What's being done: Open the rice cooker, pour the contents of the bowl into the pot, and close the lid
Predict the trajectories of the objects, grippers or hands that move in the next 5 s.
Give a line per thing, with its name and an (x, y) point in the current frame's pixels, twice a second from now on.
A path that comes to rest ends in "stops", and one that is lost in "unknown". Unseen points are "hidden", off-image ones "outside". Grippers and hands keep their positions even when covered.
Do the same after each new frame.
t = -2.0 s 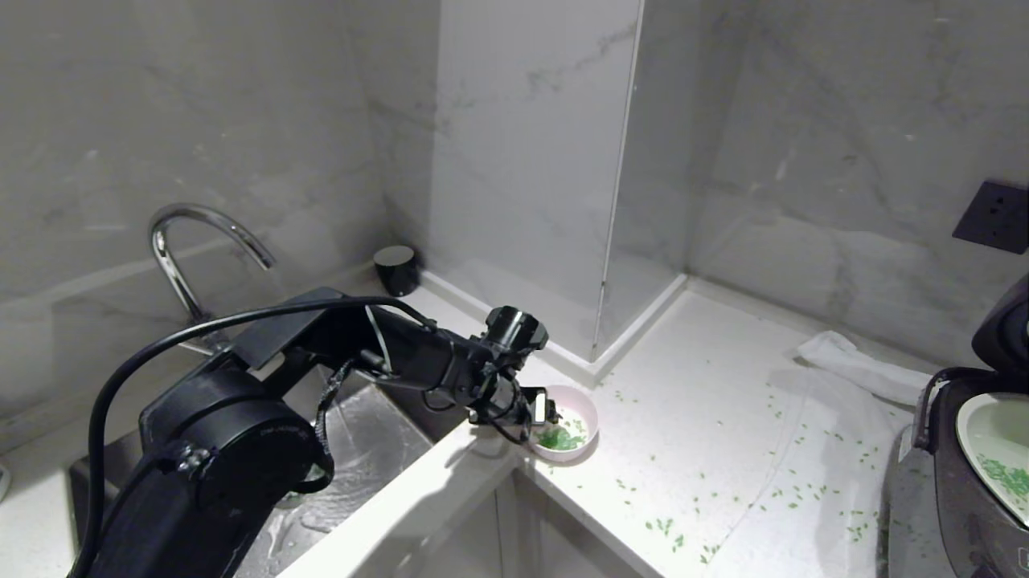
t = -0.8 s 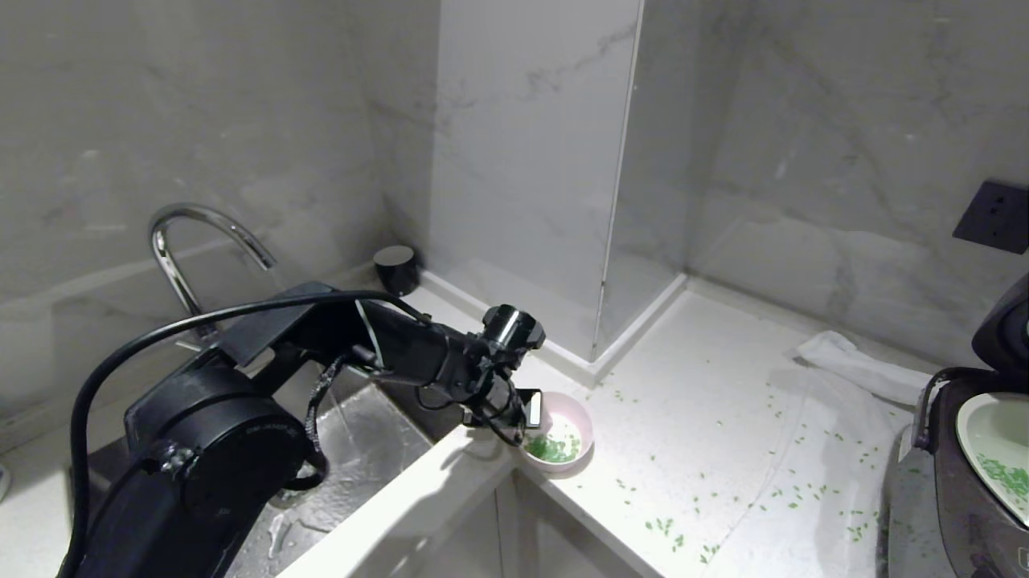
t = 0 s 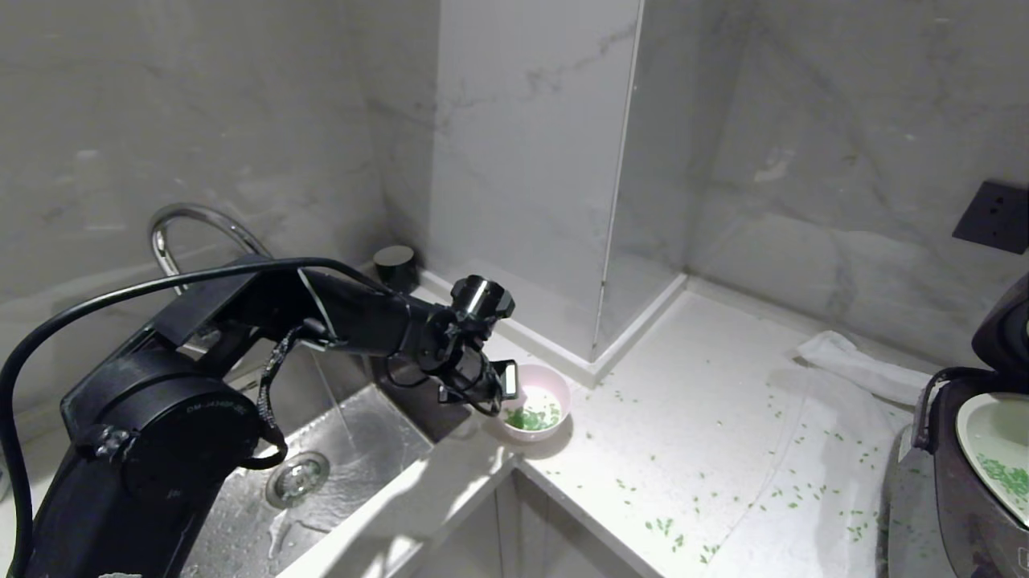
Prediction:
pink bowl: (532, 401) (492, 400) (432, 387) (367, 372) (329, 363) (309, 358) (304, 356) (302, 355) (304, 352) (307, 354) (311, 357)
robot's left gripper: (495, 391) (459, 391) (397, 385) (327, 373) (290, 371) (267, 365) (266, 361) (266, 361) (267, 358) (273, 360) (273, 364)

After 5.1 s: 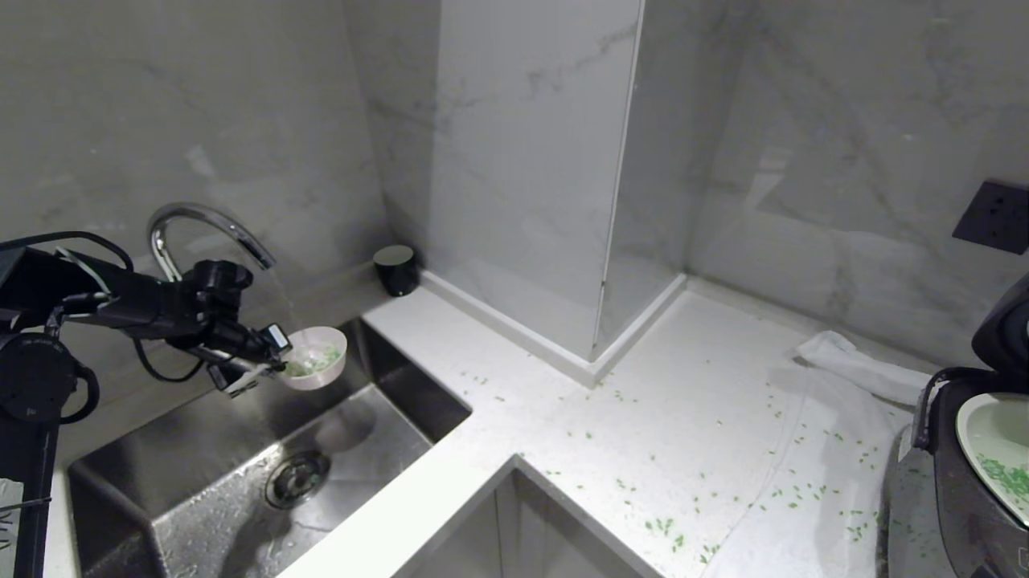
pink bowl: (312, 358) (312, 358) (314, 361) (316, 363) (321, 371) (364, 379) (426, 375) (485, 381) (526, 400) (536, 411) (537, 414)
robot's left gripper: (274, 364) (276, 364) (276, 364) (279, 367) (283, 377) (326, 379) (389, 373) (452, 371) (494, 395) stops

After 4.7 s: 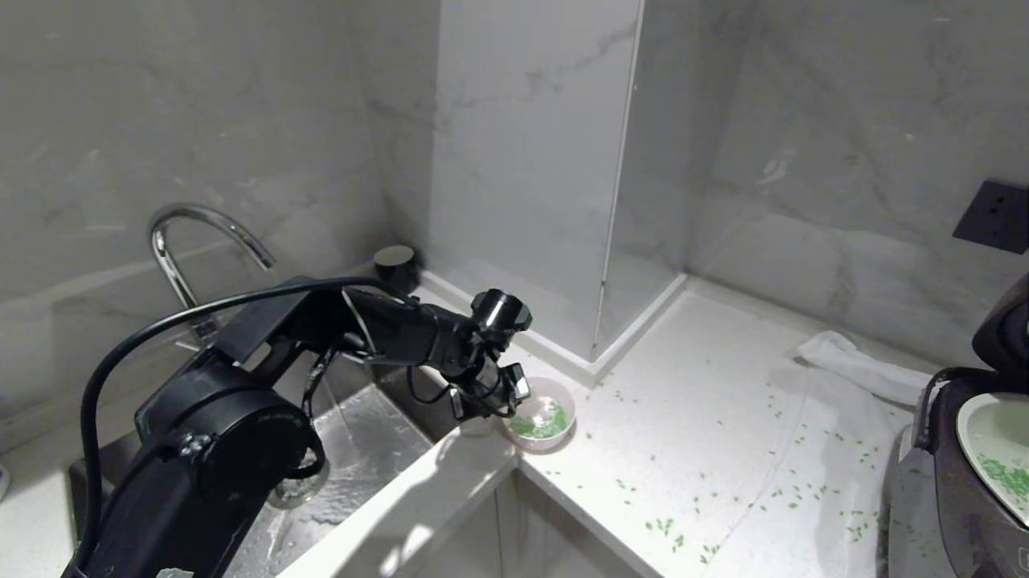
robot's left gripper: (504, 401) (485, 376) (417, 367) (320, 373) (236, 371) (193, 363) (186, 355) (191, 348) (185, 340) (177, 335) (199, 348)

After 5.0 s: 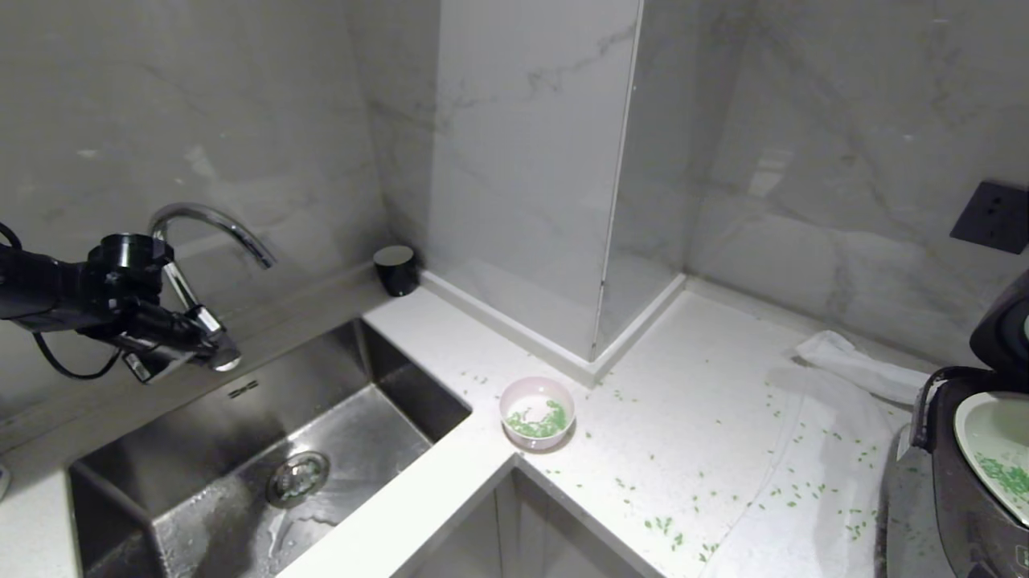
robot's left gripper: (199, 348) (238, 379) (224, 346) (102, 330) outside outside outside outside outside stops

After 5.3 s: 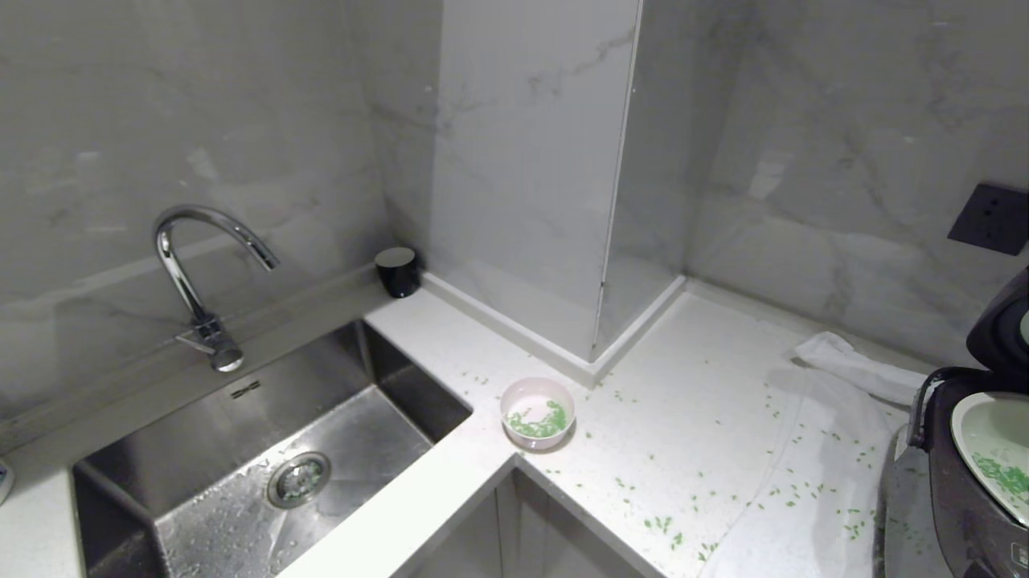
pink bowl: (537, 414) (402, 453) (266, 492) (142, 531) (74, 562) (74, 562) (70, 567) (67, 571) stops
rice cooker lid: (1010, 326) (868, 288) (726, 250) (597, 220) (527, 222) stops
robot's right gripper: outside outside outside outside outside outside outside outside outside outside (951, 315)

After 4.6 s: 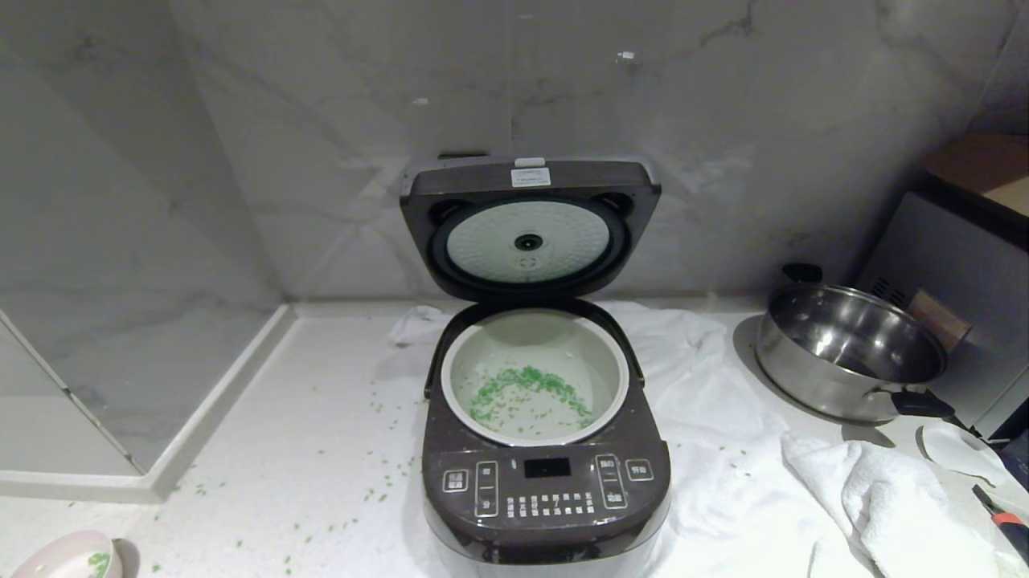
rice cooker lid: (529, 228) (529, 228) (529, 228) (529, 228) (528, 224) (527, 217) stops
robot's right gripper: outside (897, 292) (767, 263) (725, 236) (689, 224) (670, 192) (649, 178) (650, 167) (651, 191) (705, 250) (898, 339)

